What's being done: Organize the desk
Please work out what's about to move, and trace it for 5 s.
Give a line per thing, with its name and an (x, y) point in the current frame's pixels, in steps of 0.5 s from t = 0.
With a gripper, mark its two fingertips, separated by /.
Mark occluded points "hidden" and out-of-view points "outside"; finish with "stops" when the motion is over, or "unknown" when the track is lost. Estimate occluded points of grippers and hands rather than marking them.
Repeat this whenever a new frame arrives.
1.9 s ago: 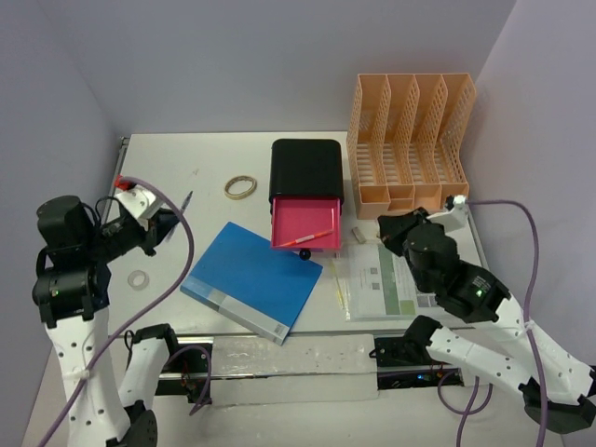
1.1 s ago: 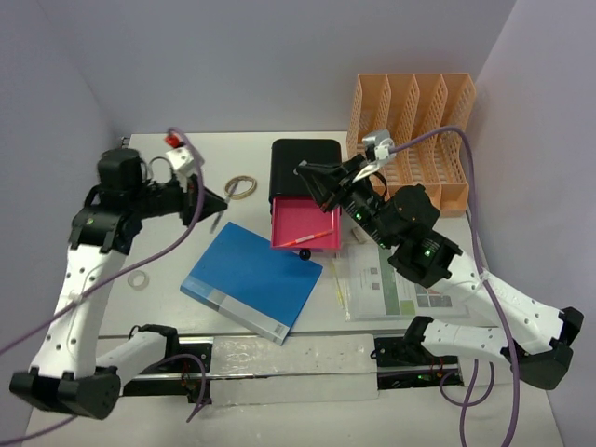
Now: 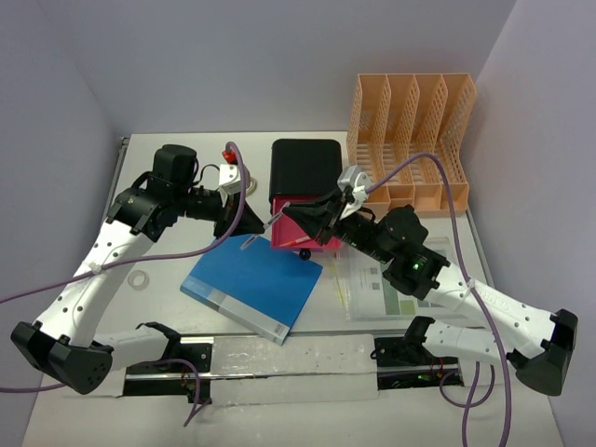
robot's right gripper: (283, 207)/(284, 205) (292, 202)/(293, 201) (285, 199)/(286, 198) (286, 197)/(287, 197) (285, 200)/(286, 199) (286, 201)/(286, 201) (285, 202)/(286, 201) (291, 197)/(291, 197) (286, 198)/(287, 197) (291, 194)/(291, 194) (286, 198)/(286, 197)

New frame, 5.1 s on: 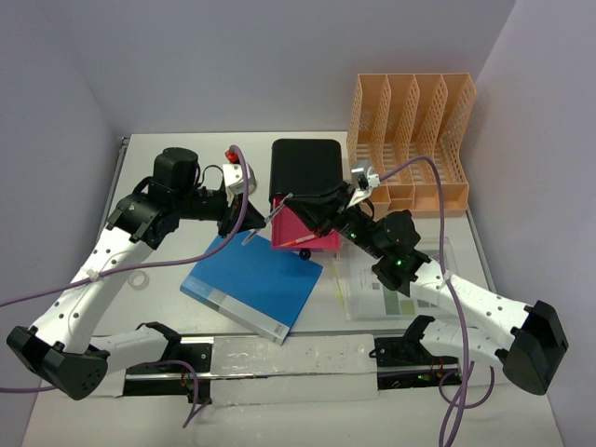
clear ballpoint pen: (264, 223) (264, 222) (263, 222) (262, 221) (261, 219) (261, 217) (263, 215) (262, 215) (261, 215) (257, 216) (242, 224)
clear pen cap: (287, 198) (284, 199) (283, 200) (280, 200) (278, 199) (278, 198) (278, 196) (277, 197) (275, 198) (272, 198) hidden
robot's left gripper: (266, 222)/(266, 222) (266, 221)/(266, 222) (265, 220)/(265, 220) (265, 219)/(265, 220) (264, 217)/(264, 218) (266, 218)/(268, 226) (268, 220)/(268, 220) (268, 220)/(268, 220) (268, 220)/(268, 220) (263, 217)/(263, 217) (247, 226)/(247, 226)
robot's right gripper: (285, 198)/(286, 197) (283, 199)/(284, 198) (280, 200)/(281, 199) (271, 208)/(278, 200) (265, 206)/(265, 205) (264, 207)/(265, 206) (261, 213)/(269, 202) (268, 207)/(280, 192) (272, 188)/(278, 184) (266, 188)/(267, 187) (252, 199)/(253, 198)

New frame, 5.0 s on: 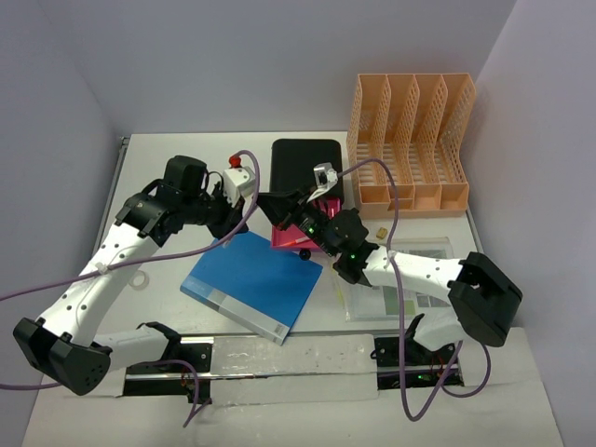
clear ballpoint pen: (242, 223) (235, 229) (250, 196) (268, 206) (286, 216) (290, 221) stops
clear pen cap: hidden hidden (265, 177) hidden hidden (298, 204) stops
yellow pen: (337, 283) (337, 283) (337, 283) (337, 283) (337, 283) (337, 283) (337, 283) (328, 283) (324, 294) (339, 288) (358, 235)
robot's left gripper: (247, 226)/(248, 226) (242, 231)/(242, 232) (258, 202)/(258, 202) (310, 206)/(311, 207) (309, 211)/(312, 219) (299, 200)/(305, 214) (205, 177)/(220, 189) (176, 202)/(193, 211) (175, 204)/(191, 212) (177, 205)/(193, 214) (180, 205)/(195, 214)
robot's right gripper: (253, 198)/(253, 198) (248, 203)/(248, 203) (276, 231)/(288, 223) (335, 223)/(351, 219) (337, 228)/(356, 223) (335, 237)/(357, 236) (338, 278)/(351, 279) (327, 280)/(332, 281) (316, 291)/(317, 291) (333, 289)/(333, 289) (360, 222)/(361, 222)

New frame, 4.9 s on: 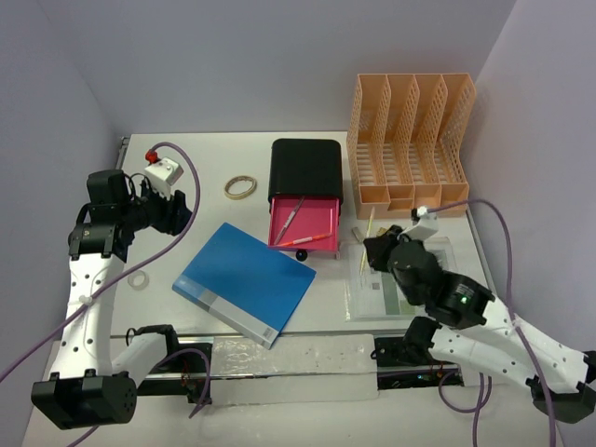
clear ballpoint pen: (289, 221) (289, 221) (289, 221) (290, 221) (298, 235) (300, 238) (300, 238) (300, 238) (302, 234) (303, 219) (305, 203)
yellow pen: (367, 239) (296, 207) (302, 223) (307, 234) hidden hidden hidden hidden hidden hidden hidden
pink drawer with black knob: (304, 224) (304, 224) (304, 224) (304, 224) (304, 224) (304, 224) (304, 224) (304, 224) (305, 220) (305, 205) (305, 189)
robot's left gripper: (179, 205)/(194, 214) (181, 211)/(196, 220) (181, 214)/(195, 223) stops
robot's right gripper: (366, 239)/(366, 239) (299, 206)/(299, 206) (299, 217)/(300, 216) (300, 223)/(309, 214) (306, 210)/(317, 206) (295, 249)/(307, 249) (288, 263)/(306, 265) (298, 260)/(304, 262) (300, 258)/(306, 259) (301, 244)/(308, 245) (303, 222)/(310, 223)

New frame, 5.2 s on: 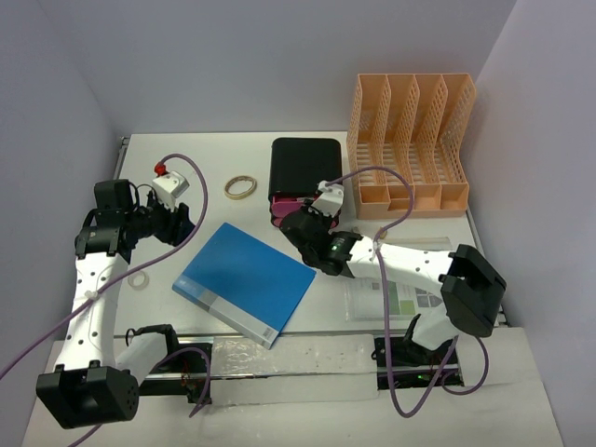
pink drawer with black knob: (305, 190) (305, 189) (305, 188) (305, 188) (305, 188) (305, 188) (306, 200) (306, 215) (306, 224) stops
robot's left gripper: (183, 217)/(197, 227) (186, 223)/(199, 232) (182, 225)/(198, 235) (176, 223)/(195, 235) (176, 225)/(195, 236) (177, 226)/(196, 238) (178, 227)/(196, 239) (178, 227)/(197, 240) (177, 230)/(196, 242) (164, 244)/(184, 251) (161, 218)/(180, 225)
robot's right gripper: (303, 215)/(310, 217) (302, 209)/(308, 210) (301, 206)/(312, 208) (296, 208)/(315, 211) (297, 215)/(311, 217) (302, 212)/(311, 214) (302, 221)/(311, 223) (301, 241)/(311, 242) (301, 249)/(311, 250) (292, 253)/(313, 254) (293, 256)/(316, 256)

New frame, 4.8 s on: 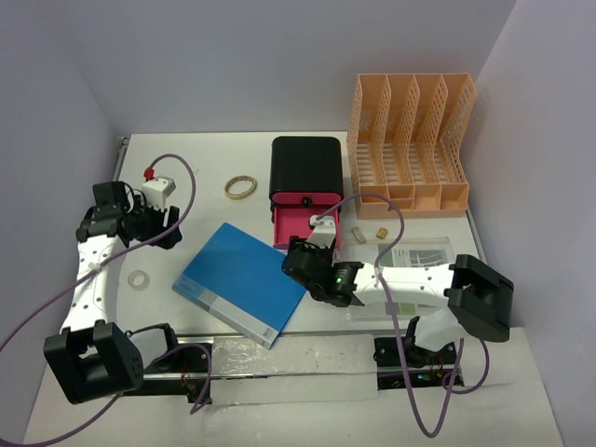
beige tape roll: (240, 187) (240, 187) (240, 187) (240, 187) (238, 189) (259, 200) (282, 212) (302, 222) stops
robot's left gripper: (161, 229)/(181, 237) (165, 201)/(185, 205) (193, 167)/(214, 173) (225, 178)/(240, 185) (228, 187)/(228, 187) (214, 177)/(214, 177) (273, 197)/(273, 197) (292, 210)/(292, 210) (294, 208)/(296, 210) (292, 208)/(298, 217) (205, 162)/(222, 171)
robot's right gripper: (290, 253)/(312, 254) (297, 257)/(320, 255) (304, 252)/(328, 248) (308, 251)/(331, 247) (312, 248)/(335, 245) (330, 247)/(353, 247) (350, 243)/(372, 247) (352, 244)/(374, 248) (354, 244)/(375, 249) (354, 245)/(375, 250) (346, 251)/(368, 254)

